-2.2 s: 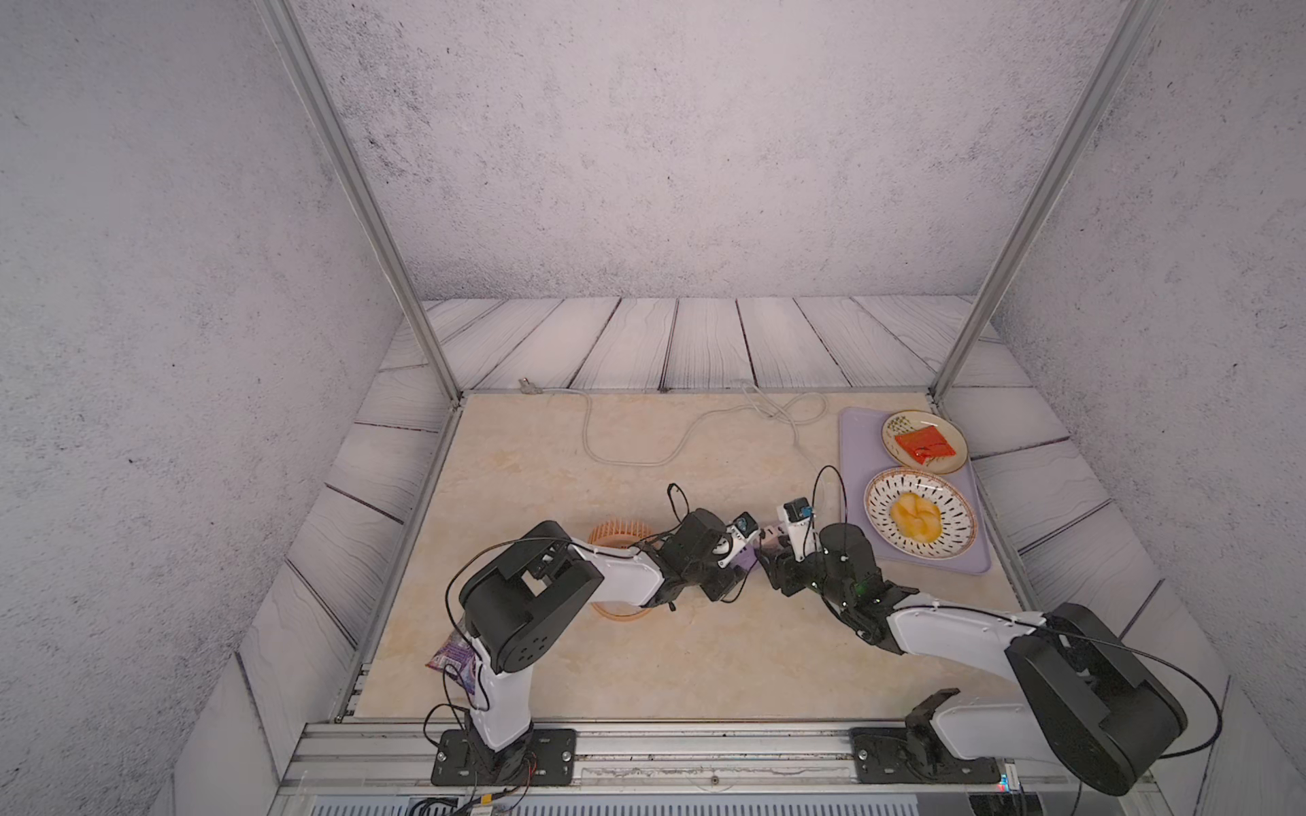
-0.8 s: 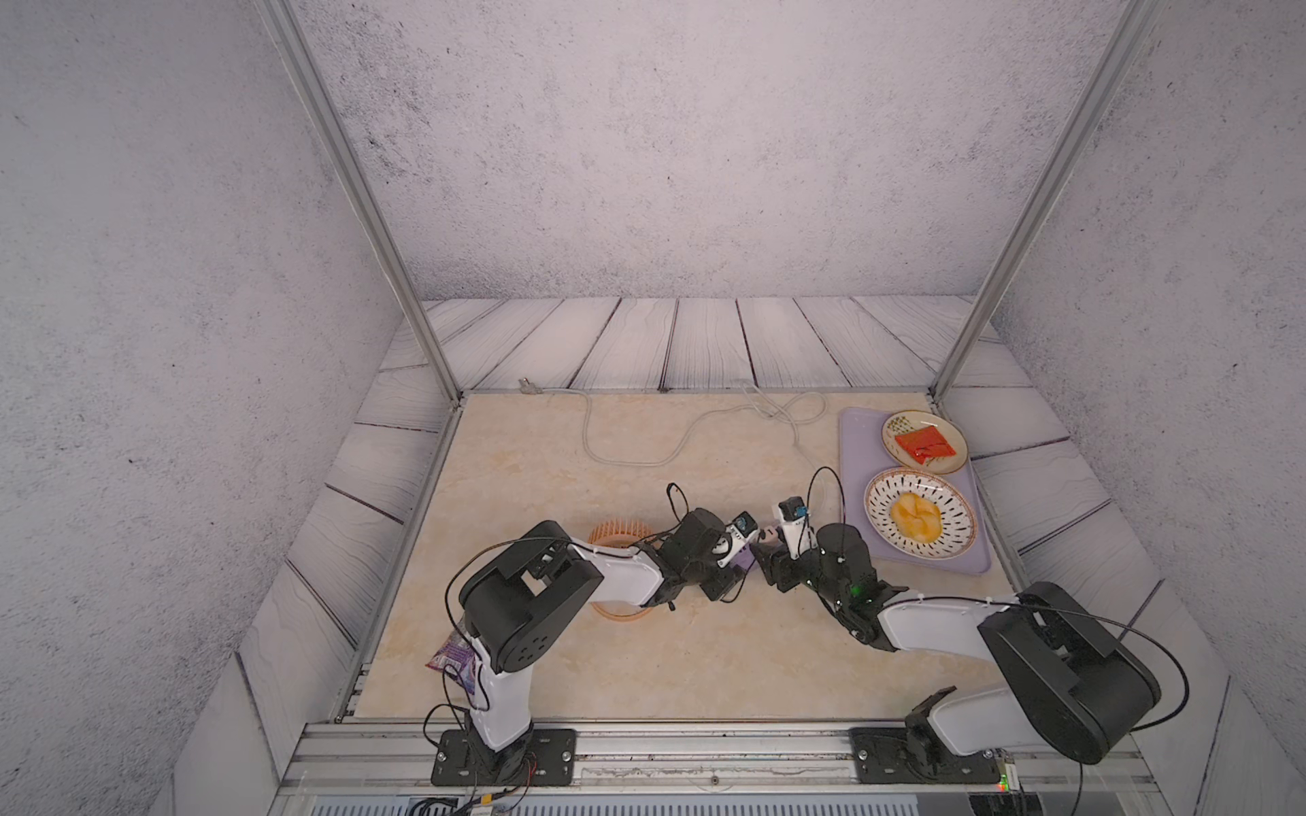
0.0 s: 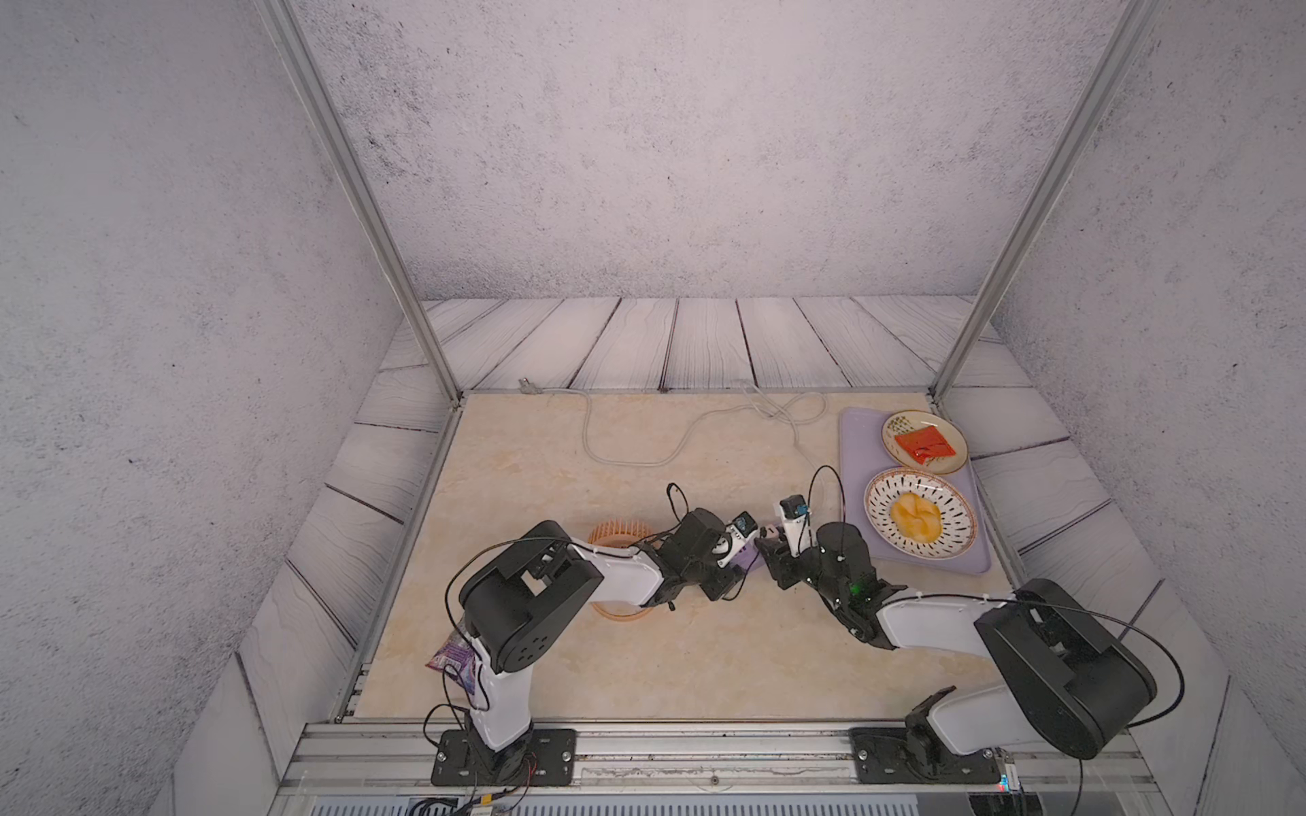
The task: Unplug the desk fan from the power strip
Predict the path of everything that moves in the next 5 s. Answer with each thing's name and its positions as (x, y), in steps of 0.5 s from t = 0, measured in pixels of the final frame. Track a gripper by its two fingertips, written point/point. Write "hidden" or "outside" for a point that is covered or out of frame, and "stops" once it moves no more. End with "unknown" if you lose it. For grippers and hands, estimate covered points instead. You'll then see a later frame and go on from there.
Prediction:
pink plug adapter: (771, 541) (772, 541) (773, 542) (775, 543) (776, 543) (776, 543) (777, 543) (777, 541) (781, 534) (795, 549) (793, 557)
right gripper: (759, 543)/(782, 537) (760, 544)/(782, 537) (763, 546)/(783, 538) (765, 547)/(784, 539) (765, 545)/(784, 537) (766, 545)/(784, 537) (767, 546)/(785, 538) (767, 544)/(786, 535) (769, 536)/(789, 528) (782, 552)/(803, 543) (782, 561)/(802, 550)

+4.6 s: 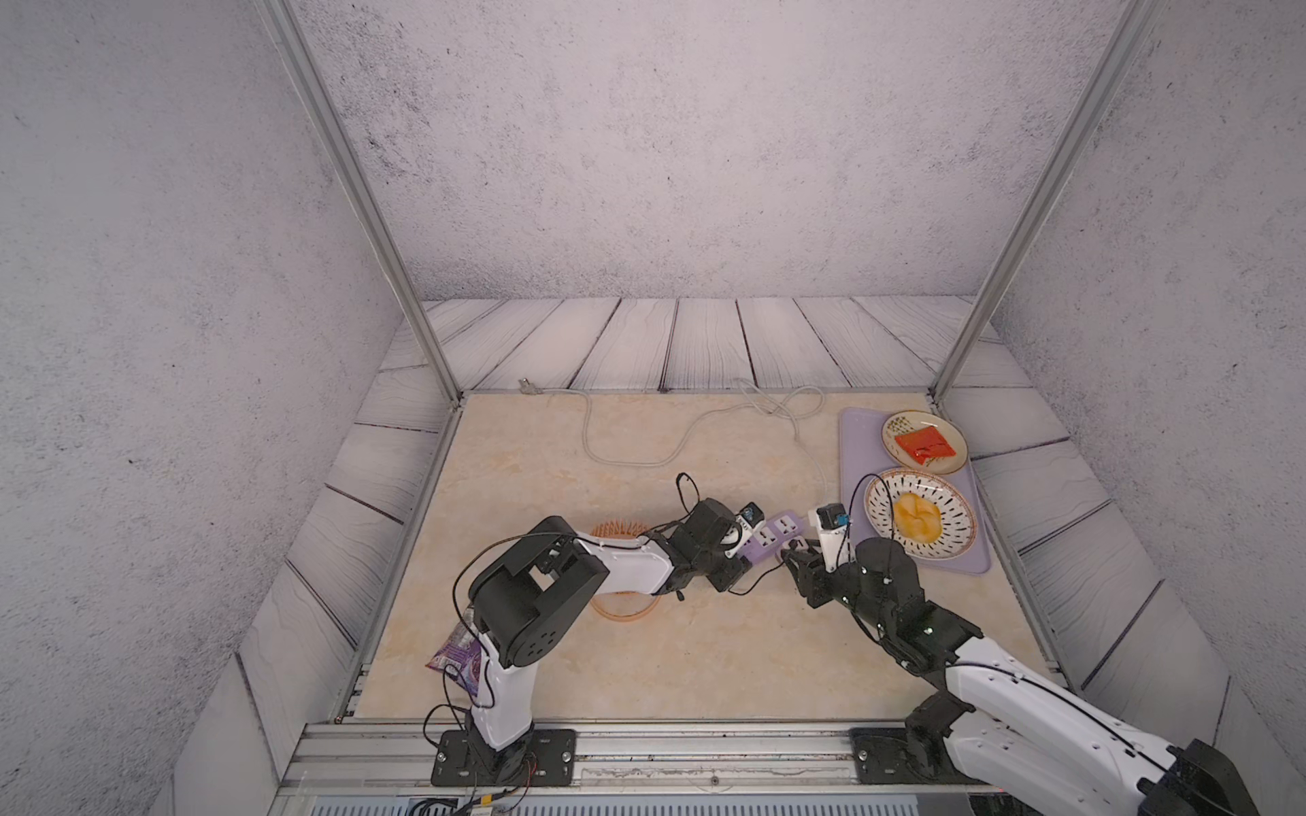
pink plug adapter: (798, 553) (792, 558) (787, 564) (776, 580) (764, 599) (751, 618) stops
left gripper: (737, 545)/(749, 563) (730, 537)/(744, 552) (724, 530)/(740, 541) (699, 531)/(718, 540) (670, 533)/(692, 541) (640, 536)/(666, 542) (635, 537)/(661, 543) (616, 508)/(646, 513) (574, 498)/(608, 500) (524, 511)/(561, 512) (514, 522)/(551, 522)
right gripper: (786, 557)/(806, 547) (781, 562)/(800, 551) (776, 568)/(795, 556) (766, 582)/(785, 574) (753, 599)/(773, 595) (741, 615)/(761, 616) (737, 603)/(760, 607) (767, 543)/(781, 534) (812, 514)/(824, 498) (853, 521)/(875, 513) (855, 527)/(881, 523)

